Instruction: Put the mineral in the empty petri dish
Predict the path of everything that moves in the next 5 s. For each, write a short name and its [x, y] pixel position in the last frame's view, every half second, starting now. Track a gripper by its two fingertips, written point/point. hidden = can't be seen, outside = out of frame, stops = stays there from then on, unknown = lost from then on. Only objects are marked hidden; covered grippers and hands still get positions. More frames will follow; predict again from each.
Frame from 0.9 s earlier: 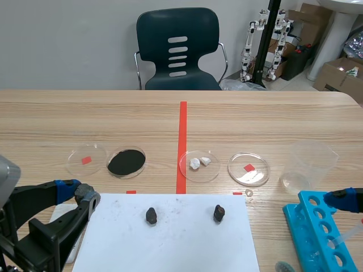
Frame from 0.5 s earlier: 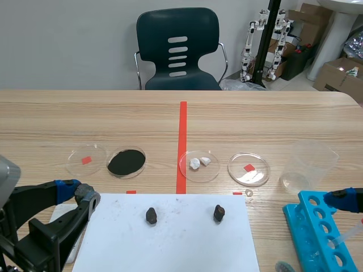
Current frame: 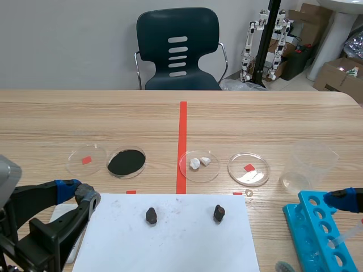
dark gray mineral: [85, 194] [87, 171] hidden hidden hidden hidden hidden [85, 159] stops
robot's left gripper: [81, 192]/[91, 198] [78, 168]/[88, 171] [59, 163]/[68, 162] [79, 147]/[86, 146] [87, 146]/[95, 144] [81, 156]/[89, 154] [71, 157]/[96, 153] [53, 150]/[96, 143] [53, 145]/[96, 139] stops

